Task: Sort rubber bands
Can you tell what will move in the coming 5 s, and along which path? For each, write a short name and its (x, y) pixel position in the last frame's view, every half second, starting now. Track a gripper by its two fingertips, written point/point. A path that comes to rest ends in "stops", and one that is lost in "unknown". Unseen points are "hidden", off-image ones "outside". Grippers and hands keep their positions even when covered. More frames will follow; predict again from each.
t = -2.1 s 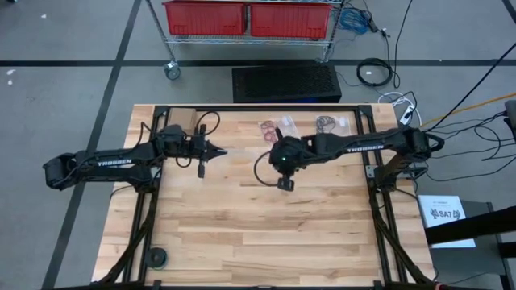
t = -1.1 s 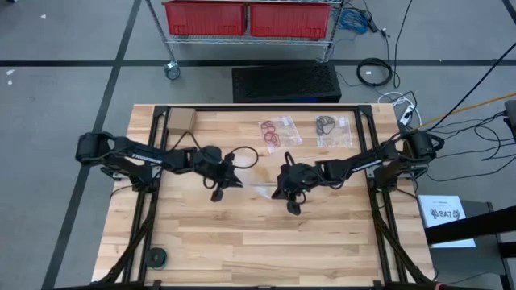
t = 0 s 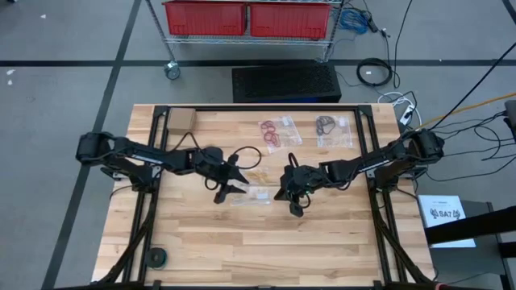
clear bag of yellow rubber bands: (252, 186) (252, 186) (252, 186) (252, 187) (252, 189) (257, 188) (263, 184) (263, 188) stops
robot's left gripper: (247, 183)/(245, 191) (243, 172)/(241, 181) (236, 165)/(237, 169) (235, 169)/(235, 169) (230, 187)/(230, 187) (239, 189)/(239, 189) (247, 167)/(247, 167) (245, 181)/(245, 181) (242, 206)/(241, 206) (232, 182)/(232, 183) (233, 179)/(233, 181)
robot's right gripper: (274, 198)/(274, 198) (275, 198)/(275, 198) (275, 198)/(275, 198) (271, 207)/(271, 207) (273, 195)/(273, 195) (276, 176)/(276, 176) (276, 209)/(276, 209) (282, 206)/(282, 206) (296, 190)/(296, 190) (278, 181)/(278, 181) (268, 176)/(272, 172)

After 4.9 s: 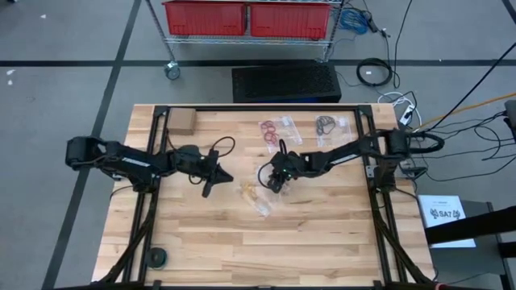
robot's left gripper: (233, 180)/(232, 181) (233, 168)/(233, 170) (238, 172)/(238, 175) (243, 170)/(243, 176) (247, 175)/(245, 181) (251, 180)/(249, 185) (248, 180)/(246, 185) (246, 176)/(244, 181) (247, 180)/(245, 185) (248, 177)/(247, 183) (251, 180)/(250, 184)
robot's right gripper: (270, 176)/(273, 172) (268, 173)/(268, 172) (265, 178)/(265, 178) (262, 181)/(262, 181) stops

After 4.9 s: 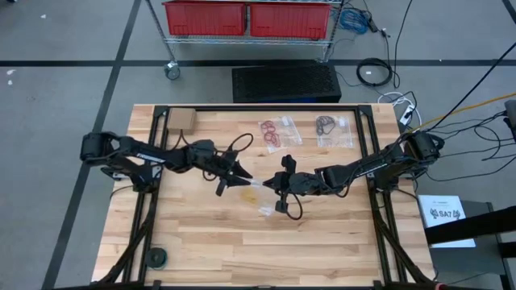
robot's right gripper: (263, 183)/(263, 183) (263, 183)/(263, 183) (261, 181)/(262, 178) (256, 180)/(257, 174) (250, 180)/(252, 175) (248, 182)/(249, 178) (251, 180)/(252, 174) (253, 177)/(253, 177) (262, 181)/(262, 181) (273, 188)/(273, 188) (279, 189)/(280, 189)

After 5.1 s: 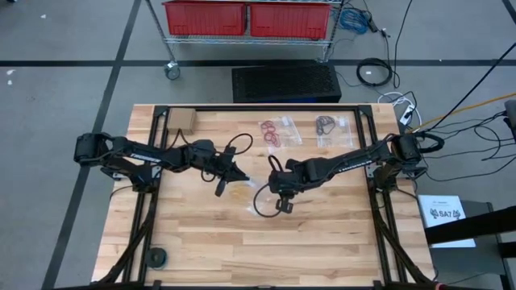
clear bag of yellow rubber bands: (252, 193) (254, 194) (256, 195) (259, 195) (258, 193) (261, 194) (255, 188) (247, 180) stops
clear bag of red rubber bands: (280, 134) (280, 134) (280, 134) (280, 134) (280, 134) (280, 134) (280, 134) (280, 134) (280, 134) (282, 138) (292, 159)
robot's left gripper: (248, 179)/(248, 179) (248, 179)/(248, 179) (247, 181)/(247, 181) (247, 177)/(247, 180) (248, 172)/(247, 179) (251, 182)/(251, 186) (251, 186)/(251, 186) (235, 174)/(235, 174) (242, 176)/(242, 176) (245, 177)/(245, 177) (235, 176)/(235, 176)
robot's right gripper: (280, 190)/(280, 189) (283, 191)/(283, 190) (289, 189)/(290, 188) (291, 192)/(291, 192) (292, 190)/(292, 190) (283, 189)/(283, 189) (286, 184)/(286, 184) (291, 165)/(291, 165) (282, 130)/(282, 130) (280, 145)/(280, 145) (284, 179)/(284, 179)

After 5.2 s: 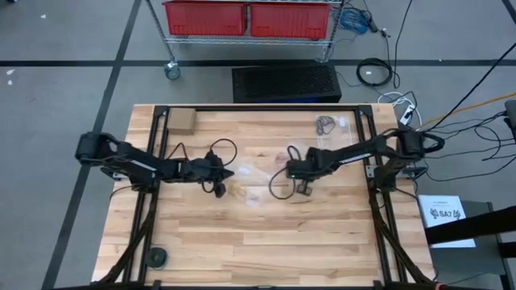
clear bag of yellow rubber bands: (248, 184) (250, 186) (243, 182) (236, 177) (236, 177) (236, 179) (233, 181) (229, 180) (224, 179) stops
clear bag of red rubber bands: (297, 168) (302, 160) (296, 167) (291, 175) (281, 181) (277, 184) (275, 183) (272, 182) (270, 181) stops
robot's left gripper: (232, 174)/(232, 174) (244, 170)/(244, 170) (240, 174)/(240, 174) (224, 170)/(224, 170) (225, 170)/(225, 170) (230, 178)/(230, 178) (223, 184)/(223, 184) (219, 180)/(219, 180) stops
robot's right gripper: (300, 176)/(300, 176) (299, 156)/(299, 156) (297, 160)/(297, 160) (290, 179)/(290, 179) (280, 186)/(280, 186) (277, 180)/(277, 180) (286, 179)/(286, 179) (280, 179)/(280, 179) (278, 178)/(278, 178) (275, 176)/(275, 176) (301, 143)/(301, 143)

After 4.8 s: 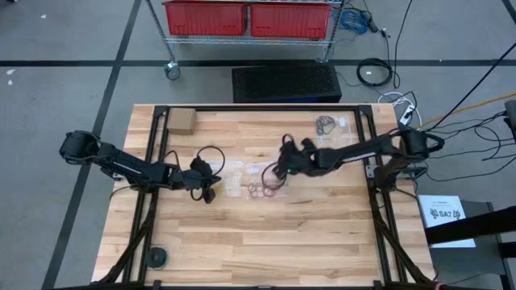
clear bag of red rubber bands: (266, 180) (266, 180) (265, 186) (264, 191) (264, 190) (266, 187) (267, 184) stops
clear bag of black rubber bands: (334, 131) (334, 131) (323, 155) (317, 175) (326, 175) (329, 178) stops
robot's right gripper: (279, 158)/(279, 158) (319, 140)/(319, 140) (306, 167)/(306, 167) (322, 197)/(322, 197) (296, 186)/(296, 186) (285, 184)/(285, 184) (286, 172)/(286, 172) (282, 168)/(282, 168) (279, 168)/(279, 168) stops

